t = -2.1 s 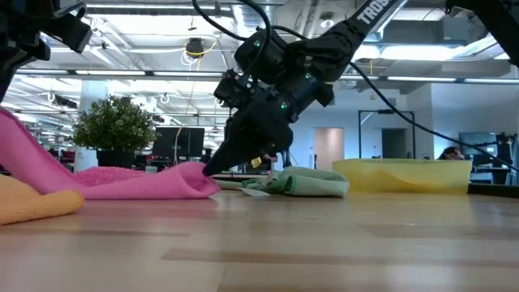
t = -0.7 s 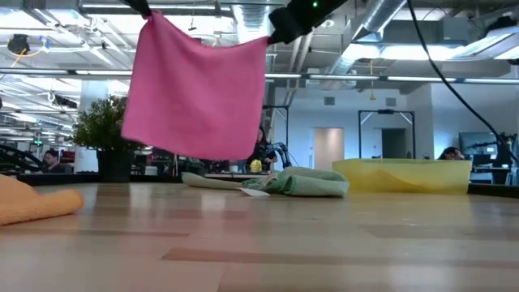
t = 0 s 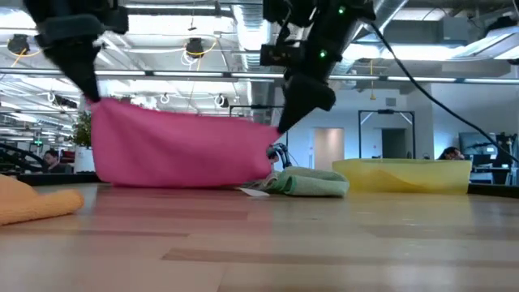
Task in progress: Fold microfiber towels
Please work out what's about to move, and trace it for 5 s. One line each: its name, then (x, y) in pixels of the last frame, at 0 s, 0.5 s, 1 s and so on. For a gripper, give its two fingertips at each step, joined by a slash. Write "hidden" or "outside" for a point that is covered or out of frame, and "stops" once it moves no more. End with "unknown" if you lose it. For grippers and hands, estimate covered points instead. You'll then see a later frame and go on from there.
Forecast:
pink microfiber towel: (179, 151) (169, 160) (158, 170) (165, 167) (168, 165) (167, 178) stops
robot's left gripper: (96, 101)/(96, 101) (55, 134)/(55, 134) (94, 129)/(94, 129) (94, 141)/(94, 141) (101, 138)/(101, 138) (101, 135)/(107, 137) (93, 146)/(99, 151) (92, 152)/(100, 154) (93, 154)/(101, 156) (79, 177)/(88, 180) (78, 190)/(87, 192)
robot's right gripper: (281, 132)/(281, 131) (281, 160)/(280, 159) (256, 156)/(256, 156) (254, 150)/(254, 149) (254, 147)/(255, 147) (251, 146)/(254, 143) (250, 135)/(256, 130) (246, 114)/(248, 114) stops

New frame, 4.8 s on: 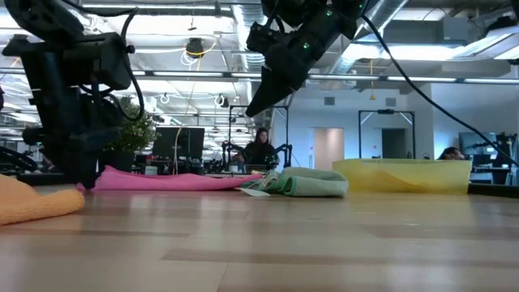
pink microfiber towel: (166, 181) (175, 178) (184, 175) (198, 172) (210, 174) (221, 176) (222, 176) (223, 175) (223, 176) stops
robot's left gripper: (79, 185)/(87, 188) (88, 187)/(88, 187) (148, 148)/(148, 148) (204, 156)/(204, 156) (239, 161)/(239, 161) (241, 164)/(242, 164) (228, 162)/(231, 164) (214, 168)/(217, 172) (235, 152)/(238, 157) (215, 133)/(218, 138) (180, 102)/(184, 102)
robot's right gripper: (248, 115)/(249, 115) (251, 117)/(252, 117) (266, 119)/(267, 119) (279, 123)/(279, 123) (295, 106)/(295, 107) (294, 102)/(295, 104) (294, 102)/(295, 104) (295, 103)/(295, 104) (294, 103)/(295, 104) (299, 115)/(295, 114) (238, 152)/(235, 144)

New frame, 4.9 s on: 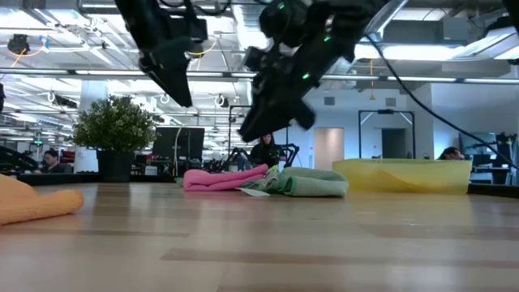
pink microfiber towel: (223, 179) (223, 180) (223, 180) (223, 179) (223, 178) (244, 167) (285, 164) (317, 165) (340, 151) (369, 154) (381, 160)
robot's left gripper: (185, 106)/(189, 108) (175, 97)/(179, 98) (173, 97)/(177, 99) stops
robot's right gripper: (244, 141)/(241, 134) (226, 179)/(225, 169) (235, 182)/(234, 173) (234, 193)/(232, 184) (235, 176)/(235, 175) (251, 148)/(251, 148) (306, 153)/(306, 153) (340, 152)/(339, 151) (365, 134)/(365, 133) (399, 144)/(398, 144) (403, 153)/(402, 153)

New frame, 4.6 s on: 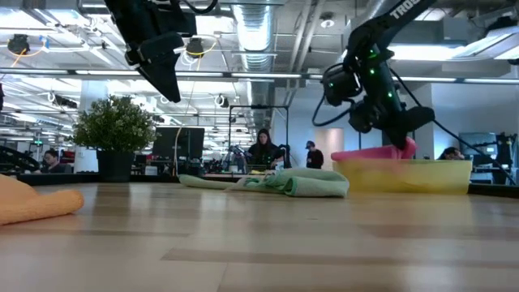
pink microfiber towel: (375, 157) (383, 161) (390, 165) (394, 169) stops
robot's left gripper: (173, 100)/(177, 102) (173, 100)/(177, 101) (173, 100)/(177, 102) (171, 102)/(176, 102) (171, 106)/(178, 107) (160, 120)/(165, 121) (162, 120)/(167, 121) (162, 121)/(167, 121) (162, 121)/(166, 121) (182, 128)/(187, 129) (184, 164)/(189, 167)
robot's right gripper: (401, 148)/(401, 148) (402, 154)/(401, 153) (404, 151)/(398, 148) (400, 141)/(392, 135) (347, 133)/(343, 132) (312, 160)/(300, 156) (297, 178)/(287, 173) (318, 182)/(307, 179) (315, 178)/(308, 177) (308, 173)/(306, 173) (304, 118)/(303, 118)

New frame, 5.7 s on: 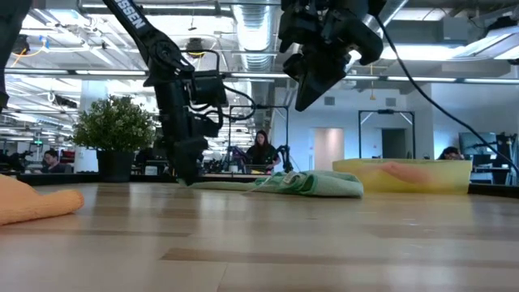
green microfiber towel: (285, 184) (282, 184) (274, 182) (257, 178) (247, 175) (244, 172) (238, 167) (233, 164) stops
robot's left gripper: (186, 182)/(189, 185) (182, 187)/(182, 187) (179, 162)/(179, 162) (157, 143)/(157, 143) (153, 138)/(153, 138) (164, 135)/(164, 135) (174, 109)/(174, 109) (163, 95)/(163, 95) (162, 110)/(162, 110) (177, 107)/(177, 107) (180, 95)/(180, 95)
robot's right gripper: (300, 109)/(299, 109) (298, 112)/(297, 112) (284, 105)/(282, 107) (250, 133)/(250, 134) (210, 151)/(211, 147) (198, 148)/(197, 143) (200, 150)/(198, 145) (200, 149)/(197, 144) (192, 136)/(187, 131) (189, 126)/(181, 123) (195, 133)/(186, 130)

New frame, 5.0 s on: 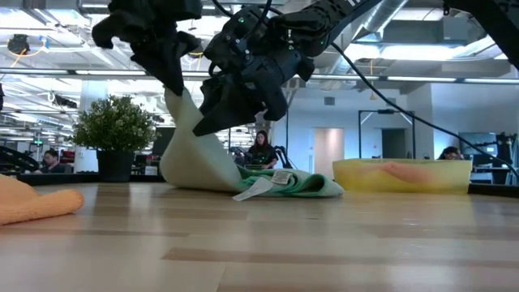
green microfiber towel: (230, 164) (217, 155) (208, 155) (211, 156) (215, 155) (215, 154) (204, 152) (192, 151) (182, 151) (172, 150) (165, 150)
robot's left gripper: (180, 95)/(180, 95) (163, 74)/(163, 74) (154, 82)/(154, 82) (157, 88)/(157, 88) (170, 83)/(170, 83) (174, 71)/(174, 71) (147, 79)/(147, 79) (121, 75)/(121, 75) (85, 79)/(85, 79) (77, 77)/(76, 77) (68, 76)/(68, 76)
robot's right gripper: (195, 133)/(186, 130) (196, 138)/(189, 135) (178, 107)/(172, 106) (176, 92)/(167, 92) (185, 102)/(174, 102) (197, 114)/(184, 114) (231, 150)/(218, 150) (255, 172)/(246, 169) (264, 174)/(260, 167) (277, 176)/(274, 169) (283, 166)/(279, 160)

